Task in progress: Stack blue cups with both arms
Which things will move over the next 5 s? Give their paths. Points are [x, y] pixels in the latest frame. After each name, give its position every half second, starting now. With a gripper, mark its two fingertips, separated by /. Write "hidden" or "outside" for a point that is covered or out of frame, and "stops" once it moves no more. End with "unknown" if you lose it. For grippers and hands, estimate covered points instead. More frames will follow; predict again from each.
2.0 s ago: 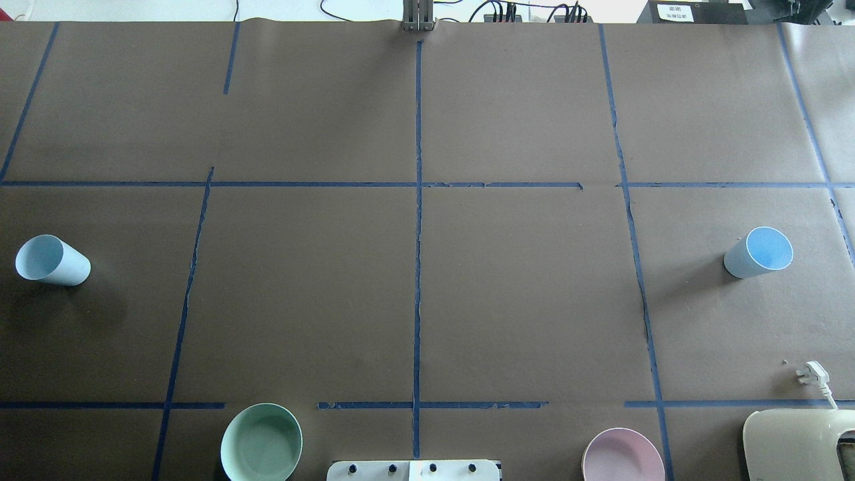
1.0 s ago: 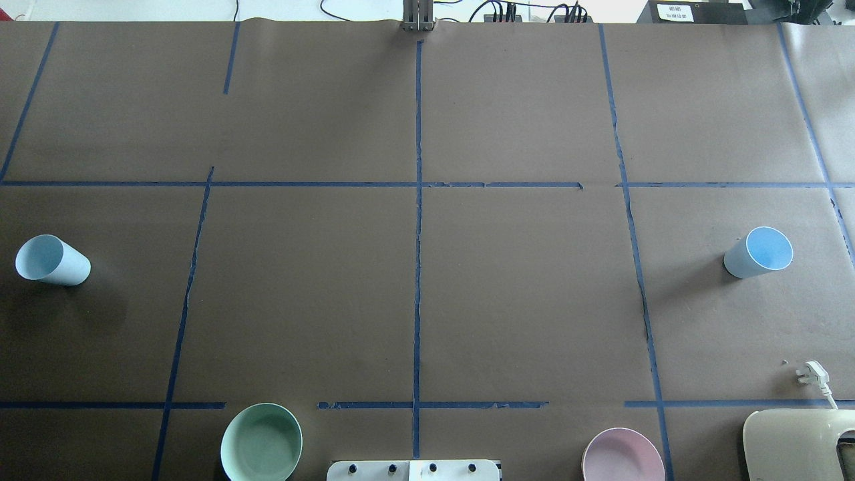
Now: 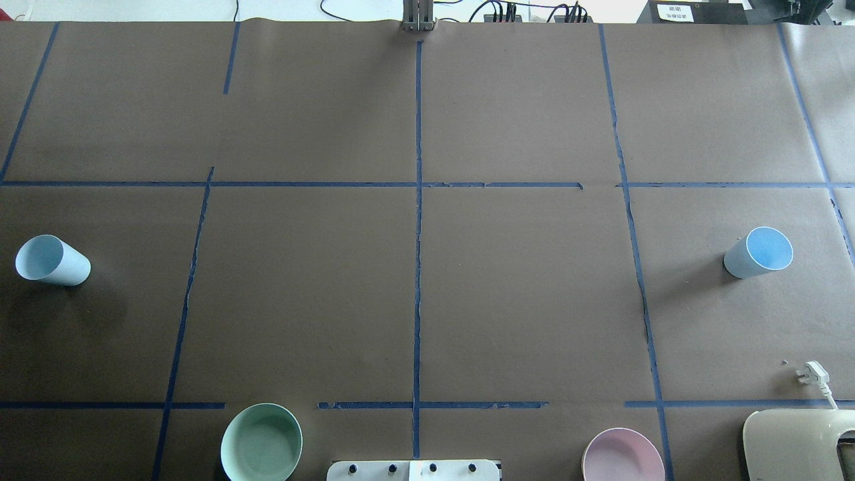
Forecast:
light blue cup: [52, 261] [52, 261] [52, 261] [52, 261] [62, 255] [109, 226] [334, 227] [422, 258] [420, 263] stops
robot's left gripper: outside outside/[13, 246] outside/[46, 259] [27, 260]/[49, 260] [56, 249]/[58, 249] [146, 209]/[147, 209] [331, 228]/[333, 227] [401, 259]/[403, 259] [393, 266]/[407, 263] [359, 251]/[412, 245] [217, 214]/[274, 222]

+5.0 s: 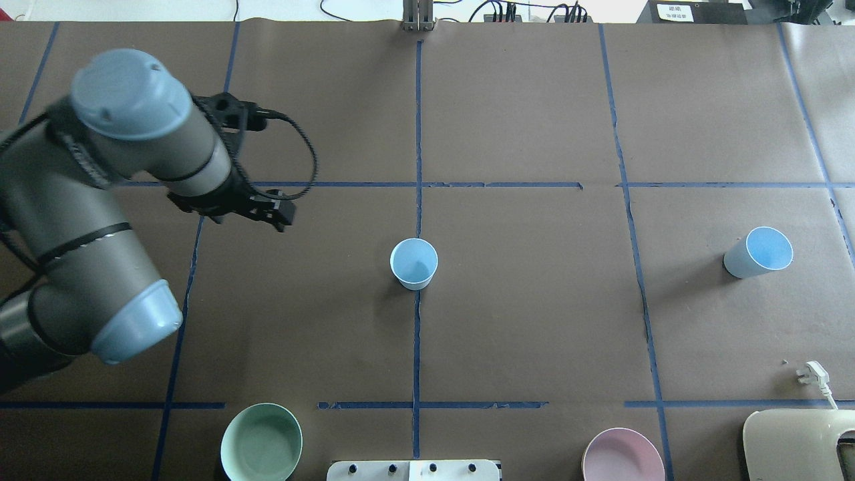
blue cup: [759, 253] [759, 253] [759, 253] [759, 253] [759, 253] [759, 253] [759, 253] [759, 252] [728, 238] [698, 223] [522, 210]
robot's left gripper: [202, 210]/[259, 220] outside/[11, 193] outside outside stops
robot's right gripper: outside outside outside [838, 238]/outside [795, 244]/[843, 243] [775, 246]/[822, 244] [761, 250]/[801, 248] [764, 255]/[780, 254] [758, 245]/[760, 244] [673, 219]/[674, 219] [535, 220]/[537, 221]

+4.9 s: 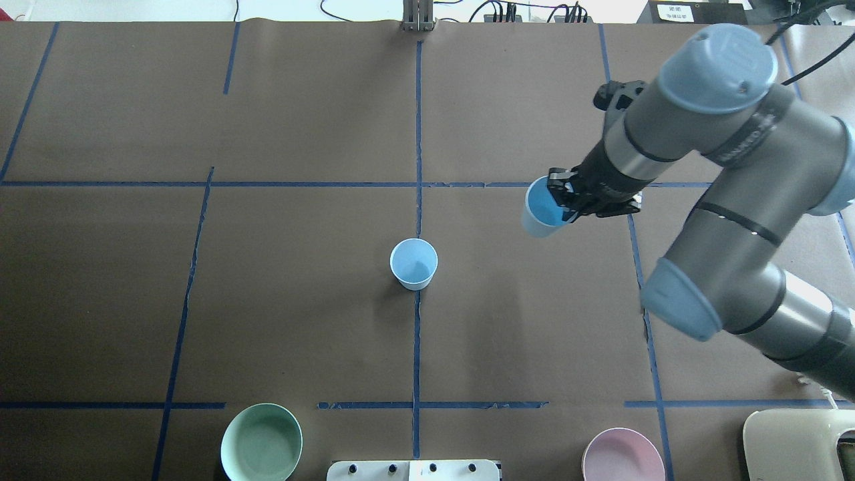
blue cup: [548, 206] [439, 225] [413, 246] [414, 255] stops
robot's right gripper: [568, 216]/[570, 216] [449, 239]/[451, 239] [431, 263]/[433, 263] [421, 261]/[451, 272] [463, 210]/[518, 222] [632, 158]/[686, 159] [843, 192]/outside outside outside stops

